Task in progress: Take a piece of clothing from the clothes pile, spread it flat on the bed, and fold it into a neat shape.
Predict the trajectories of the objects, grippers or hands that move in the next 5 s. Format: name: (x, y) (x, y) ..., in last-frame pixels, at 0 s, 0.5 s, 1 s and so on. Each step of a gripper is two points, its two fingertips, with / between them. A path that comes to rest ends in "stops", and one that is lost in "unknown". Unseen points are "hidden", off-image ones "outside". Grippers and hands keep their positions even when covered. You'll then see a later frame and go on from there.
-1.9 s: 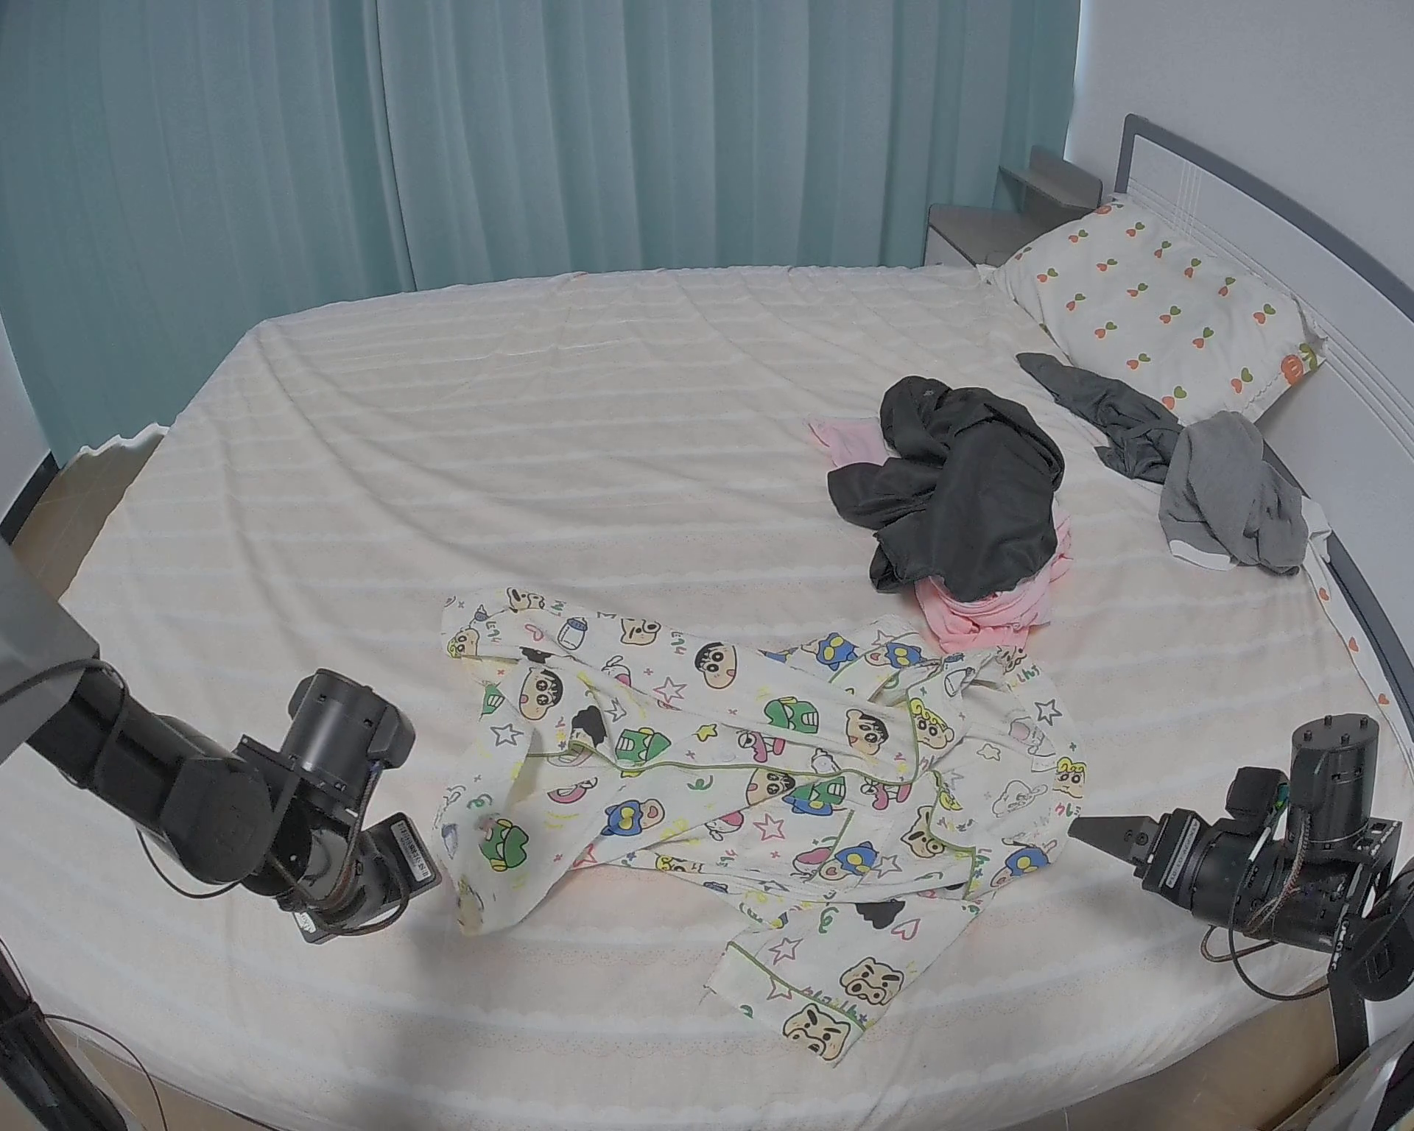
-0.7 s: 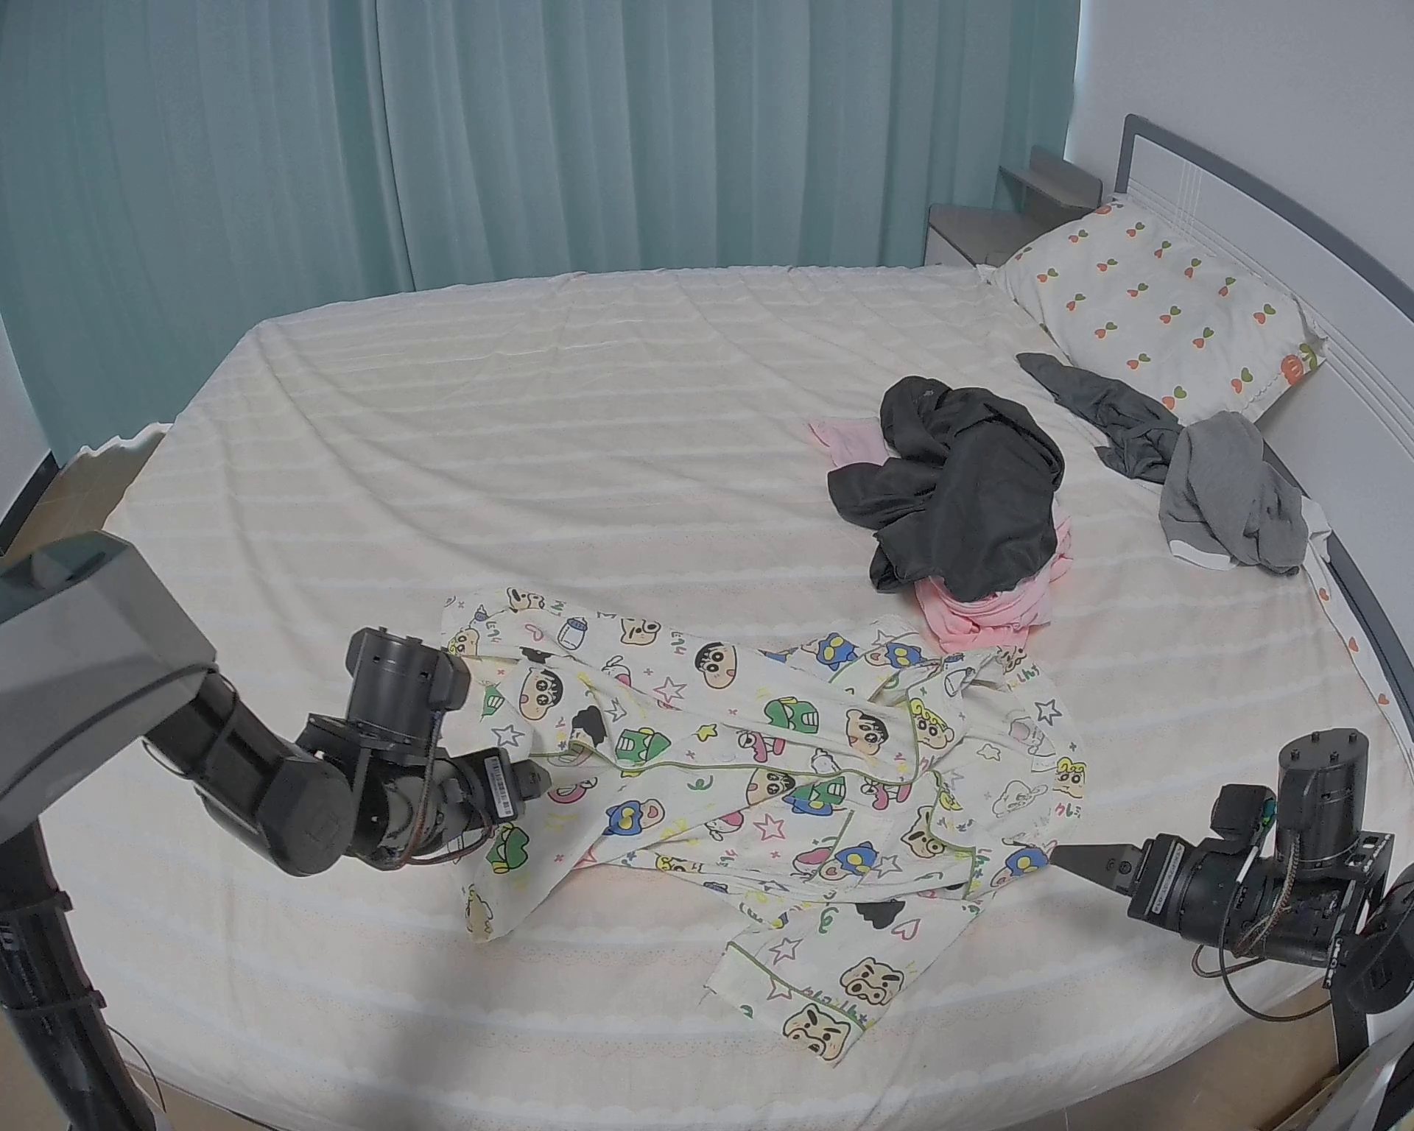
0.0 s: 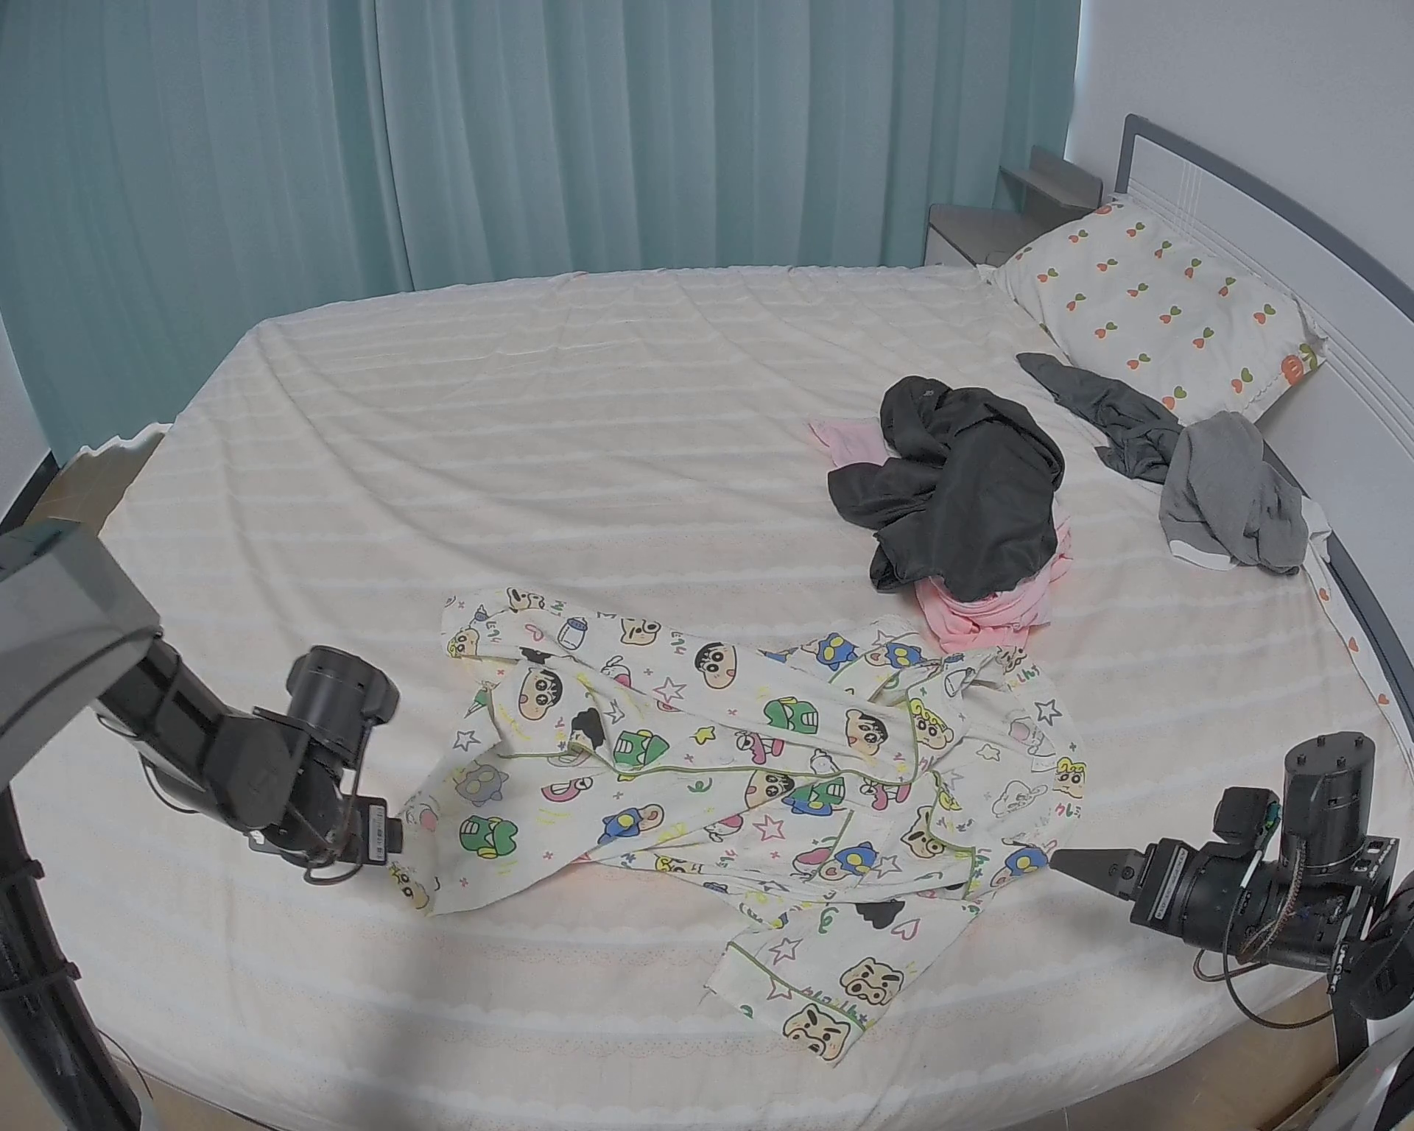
robot's left gripper: (275, 829)/(379, 842) (170, 887)/(266, 890) (272, 902)/(363, 868) (362, 877)/(449, 821) (389, 864)/(468, 808) (429, 832)/(434, 829) (393, 769)/(396, 766) (396, 687)/(398, 684) (376, 794)/(440, 741) (430, 822)/(472, 791) (428, 744)/(430, 742)

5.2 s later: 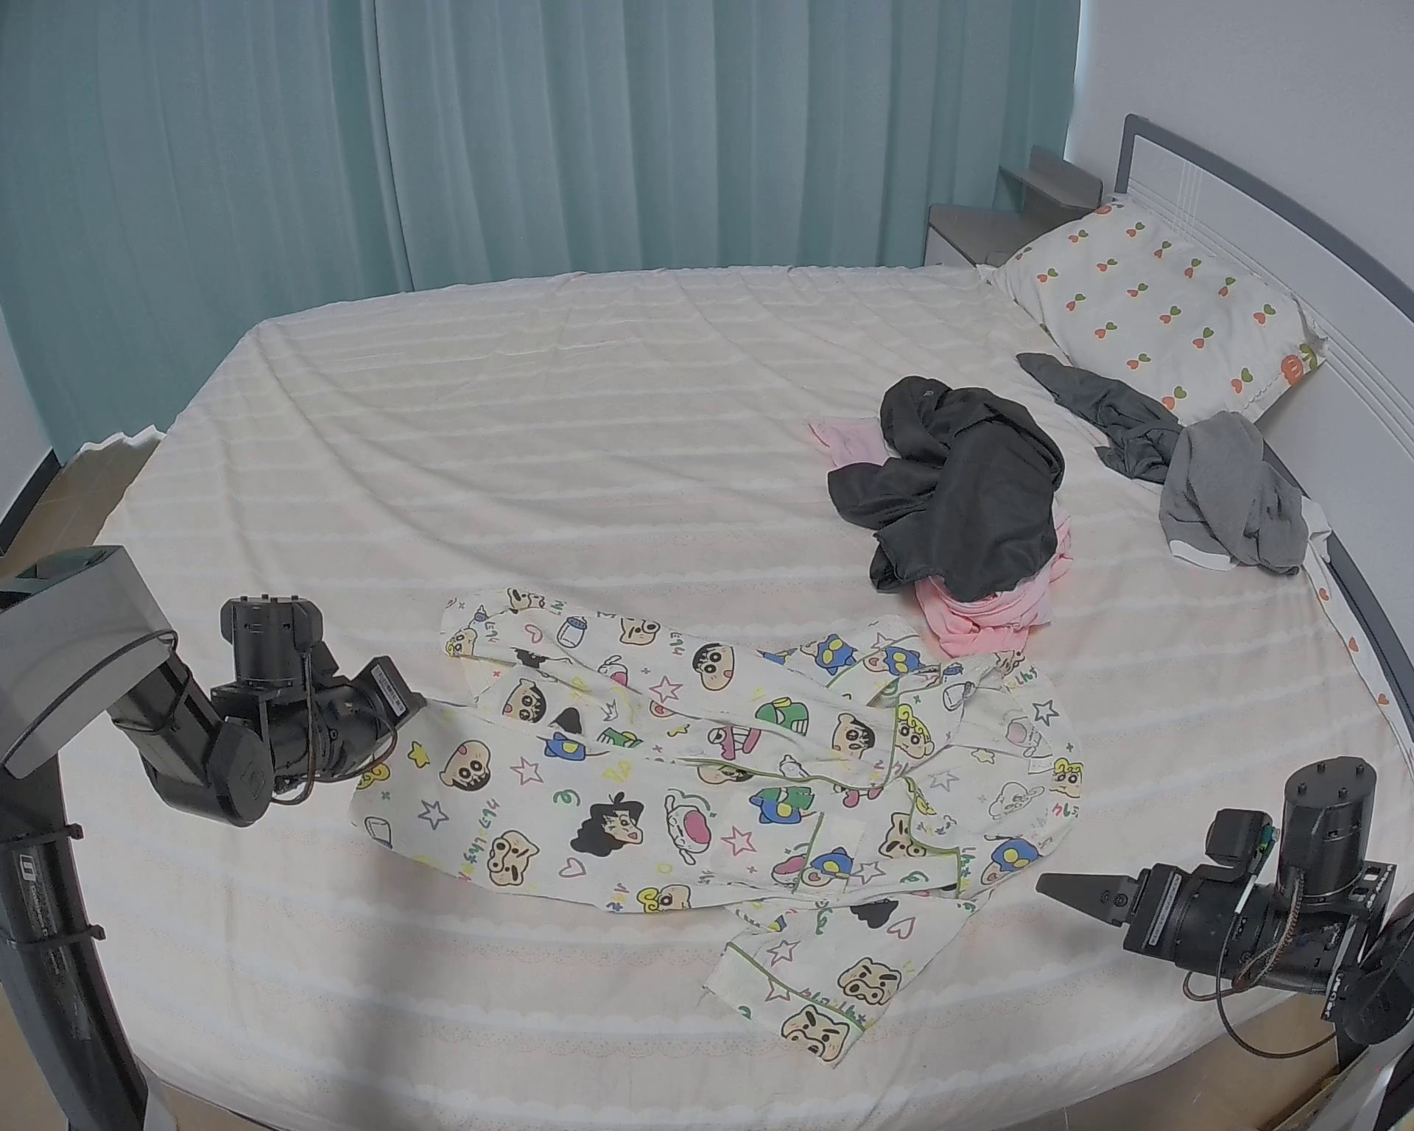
cartoon print pajama shirt: (742, 791) (741, 785) (740, 782) (740, 778) (739, 768) (738, 757) (738, 751) (738, 751) (740, 751) (756, 763) (776, 779)
robot's left gripper: (419, 703)/(422, 701) (419, 639)/(421, 636) (390, 661)/(453, 606) (332, 694)/(397, 646) (330, 829)/(400, 790) (323, 900)/(383, 844) (321, 936)/(369, 866) (319, 955)/(366, 884) (320, 955)/(366, 884) (319, 959)/(366, 888) (324, 966)/(375, 899)
robot's right gripper: (1044, 882)/(1109, 906) (1045, 872)/(1109, 897) (1045, 871)/(1109, 897) (1044, 889)/(1110, 913) (1041, 943)/(1111, 956) (998, 945)/(1070, 955) (838, 903)/(932, 916) (793, 947)/(895, 952) (829, 954)/(845, 955) (897, 983)/(902, 982) (996, 1021)/(999, 1020)

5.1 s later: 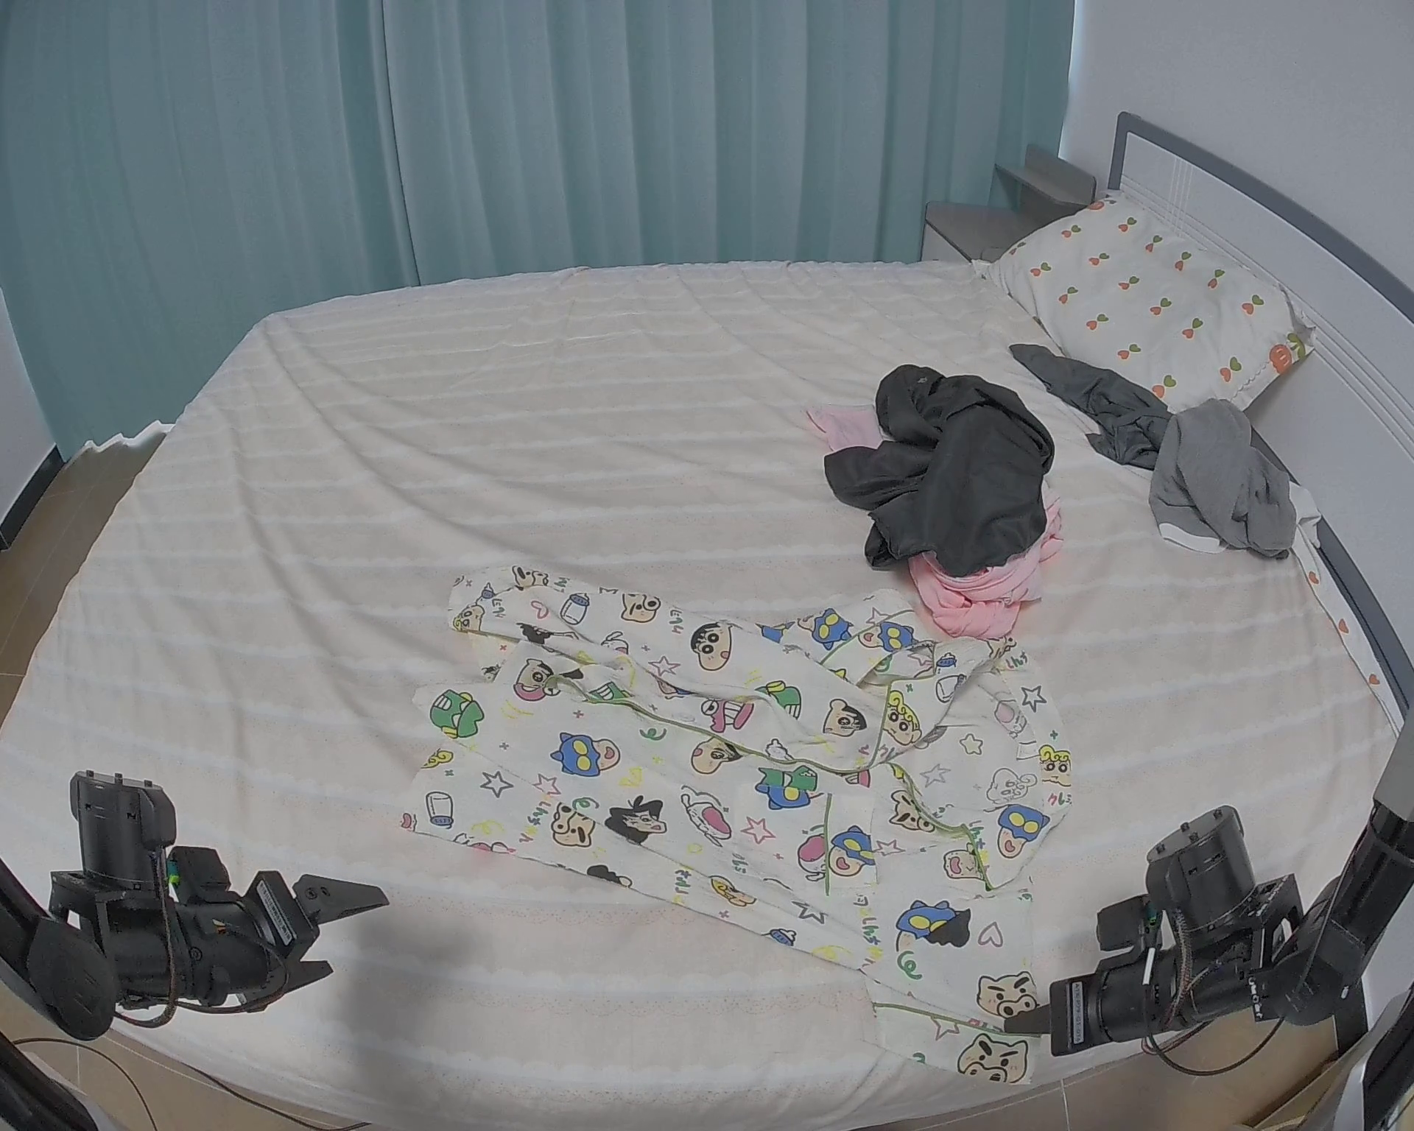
cartoon print pajama shirt: (780, 782) (786, 784) (782, 785) (778, 786) (776, 786) (769, 788) (758, 791) (749, 794) (739, 810) (730, 834) (721, 854)
robot's left gripper: (329, 967)/(382, 901) (361, 891)/(424, 827) (410, 862)/(472, 788) (427, 823)/(468, 775) (443, 825)/(446, 822) (402, 834)/(405, 831) (377, 853)/(380, 850) (370, 870)/(373, 867) (356, 924)/(359, 921) (365, 1006)/(369, 1004) (365, 1055)/(369, 1053)
robot's right gripper: (1008, 1025)/(1011, 1024) (1041, 1016)/(1044, 1015) (1049, 1018)/(1052, 1017) (1048, 1011)/(1051, 1010) (1045, 1015)/(1048, 1014) (955, 981)/(1024, 971) (890, 1038)/(972, 1013) (906, 1018)/(911, 1017) (954, 998)/(959, 998) (984, 1048)/(989, 1047) (989, 1075)/(994, 1074)

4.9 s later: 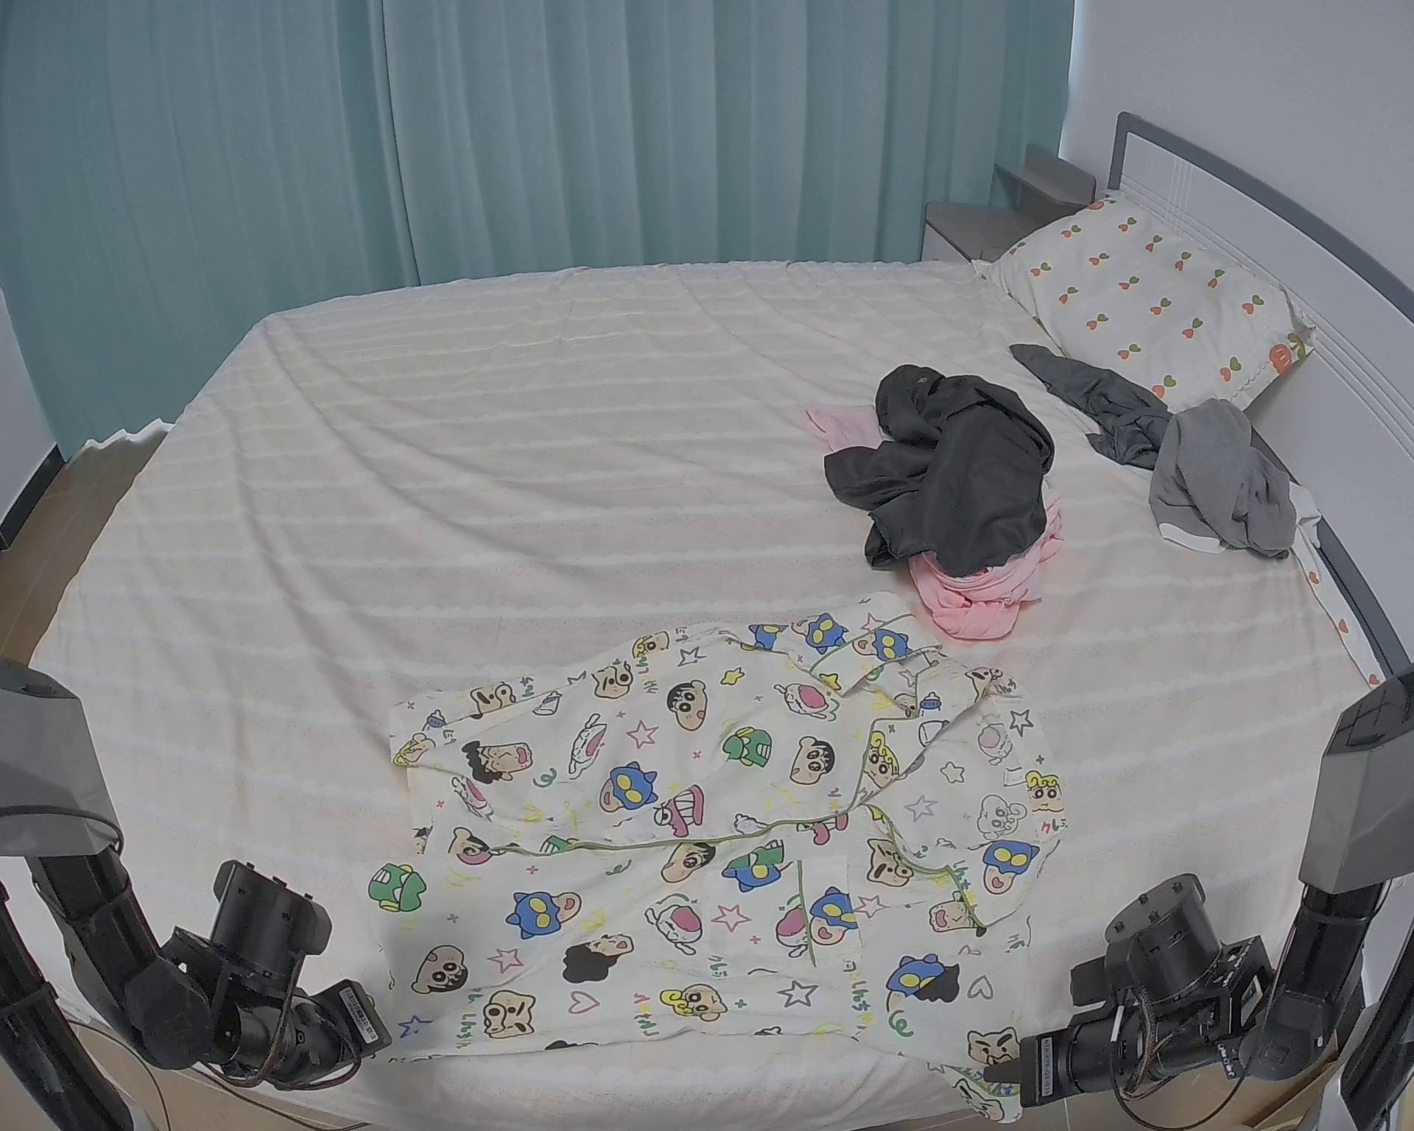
robot's left gripper: (365, 1048)/(369, 1046) (340, 1077)/(402, 1049) (308, 964)/(378, 900) (316, 681)/(377, 600) (387, 690)/(451, 624) (413, 723)/(483, 666) (390, 743)/(464, 686) (403, 742)/(464, 689) (433, 711)/(436, 708) (427, 622)/(430, 620) (421, 600)/(423, 597)
robot's right gripper: (989, 1074)/(993, 1073) (967, 1081)/(1013, 1071) (971, 1007)/(1057, 1014) (1103, 880)/(1158, 905) (1190, 902)/(1225, 898) (1202, 920)/(1231, 908) (1198, 934)/(1231, 916) (1200, 935)/(1233, 914) (1196, 947)/(1232, 923) stops

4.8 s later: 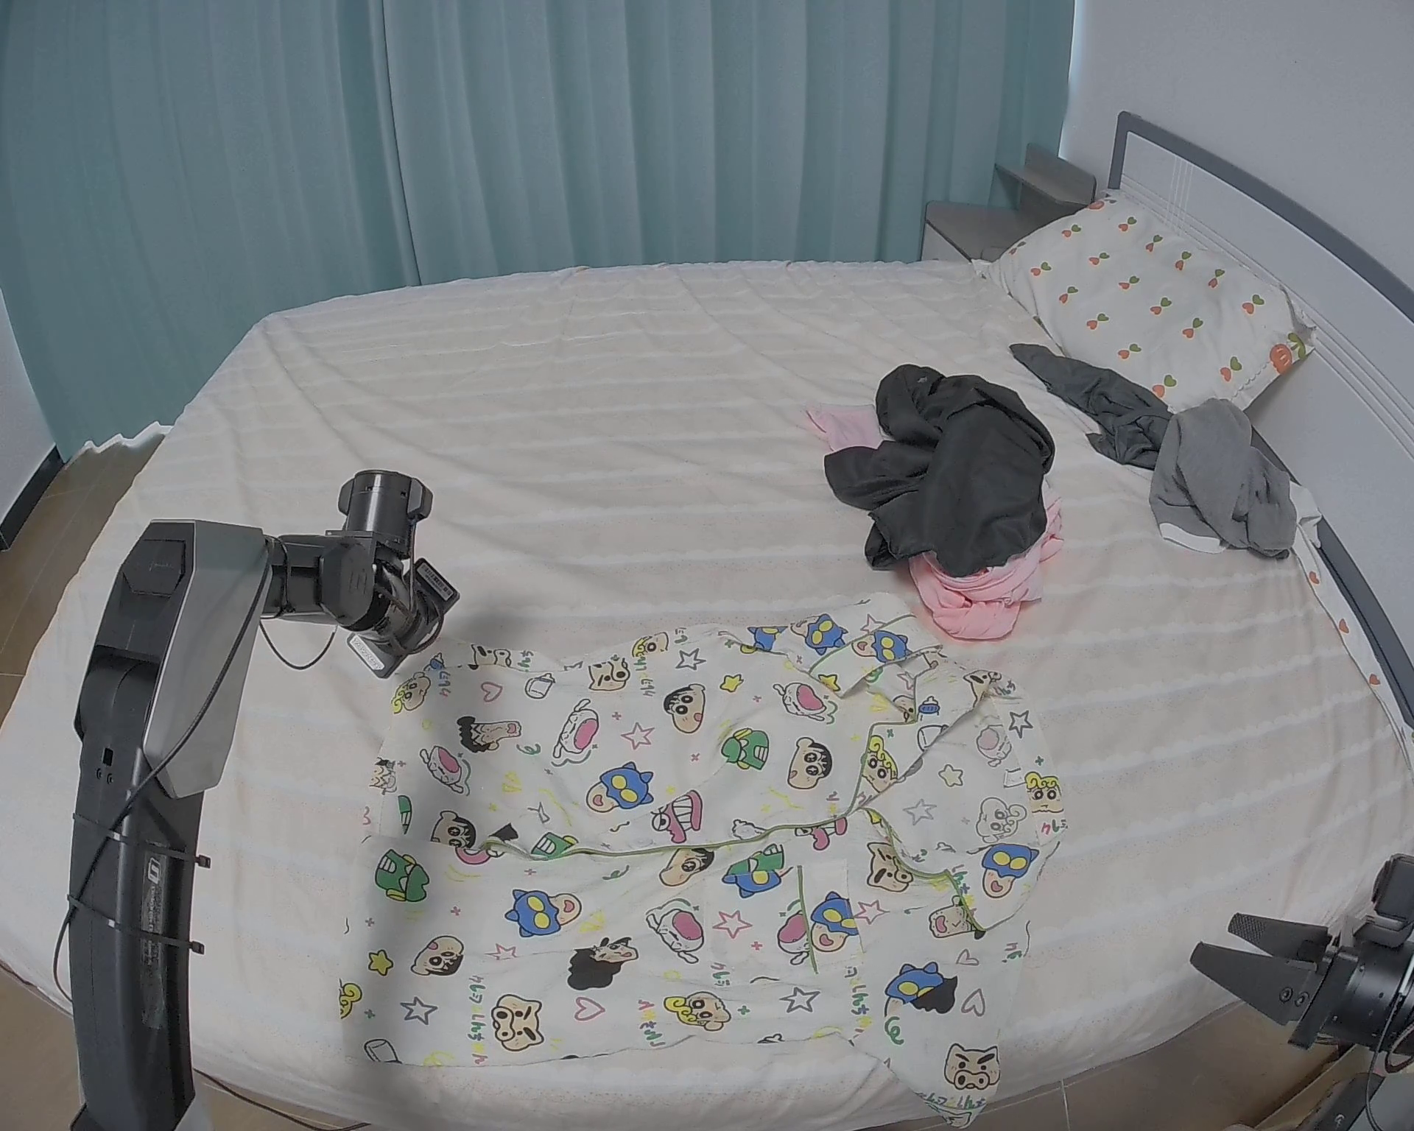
robot's left gripper: (424, 633)/(427, 631) (411, 583)/(413, 580) (374, 662)/(376, 658) (326, 770)/(327, 765) (322, 848)/(323, 844) stops
robot's right gripper: (1198, 949)/(1234, 923) (1193, 955)/(1228, 928) (1180, 890)/(1216, 884) (1073, 732)/(1131, 781) (897, 640)/(965, 712) (833, 621)/(902, 687) (793, 629)/(865, 683) (801, 517)/(866, 572) (841, 520)/(898, 580) (892, 390)/(945, 463) (947, 587)/(1010, 630)

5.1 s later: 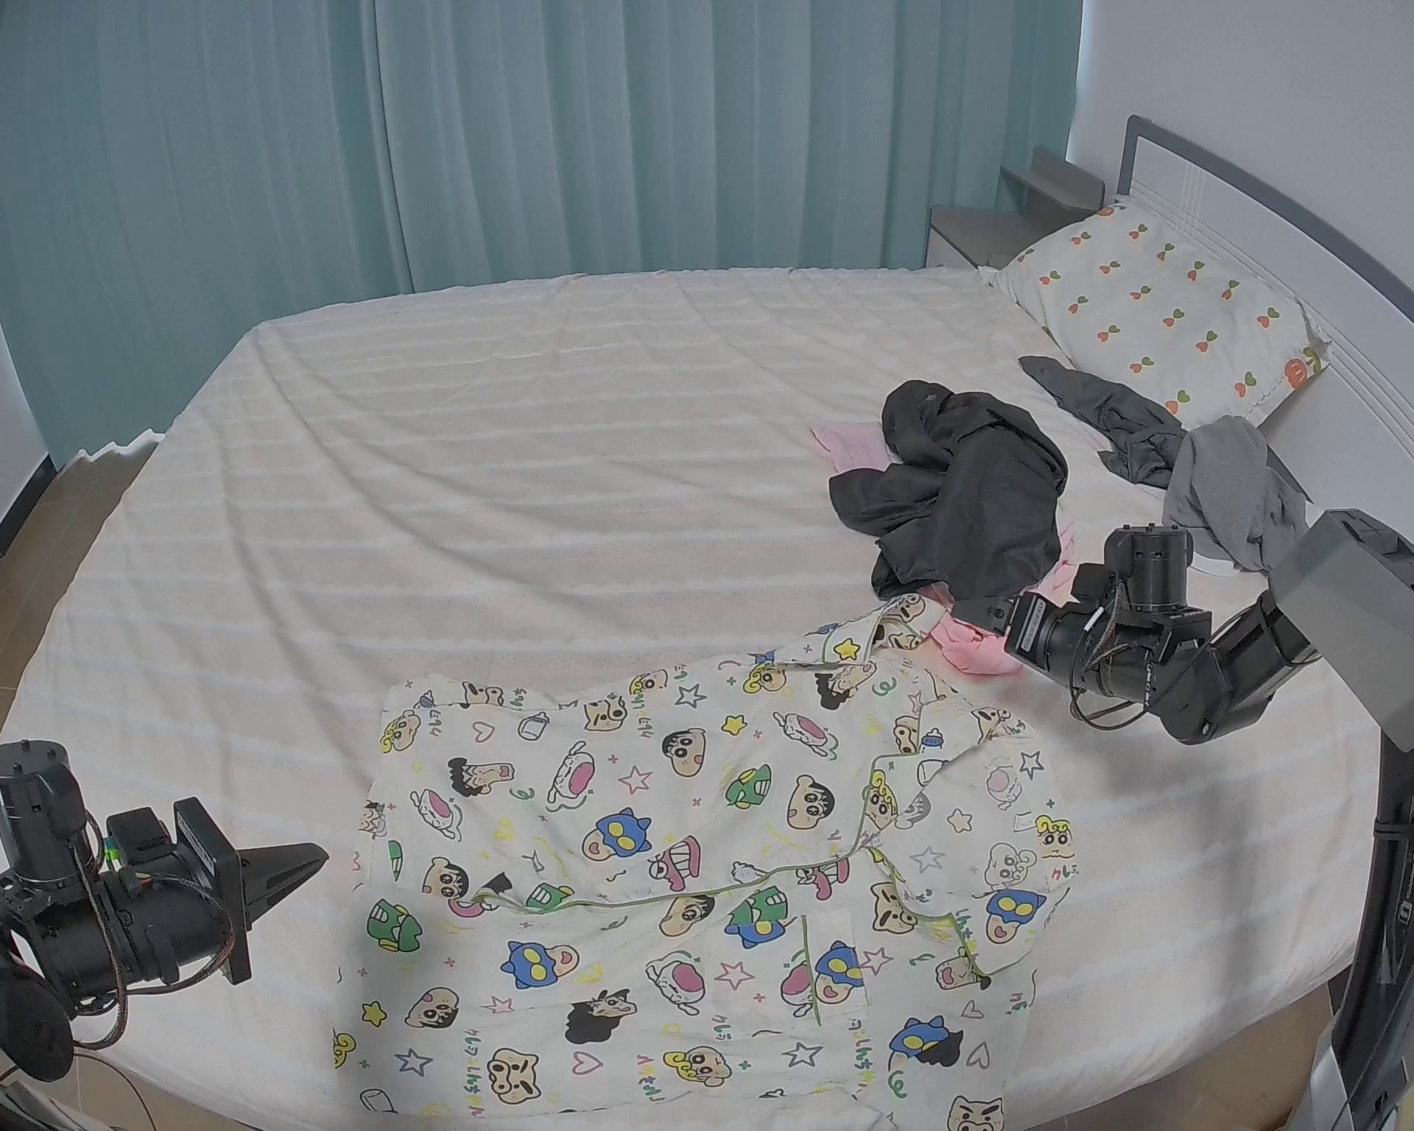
robot's right gripper: (957, 612)/(1020, 650) (952, 638)/(1014, 668) (982, 710)/(1036, 731) (1008, 755)/(1018, 760) (1038, 782)/(1040, 783) (1068, 801)/(1070, 802) (1061, 743)/(1105, 767) (937, 633)/(985, 696) (820, 668)/(886, 718) (814, 686)/(885, 732) (792, 556)/(848, 619)

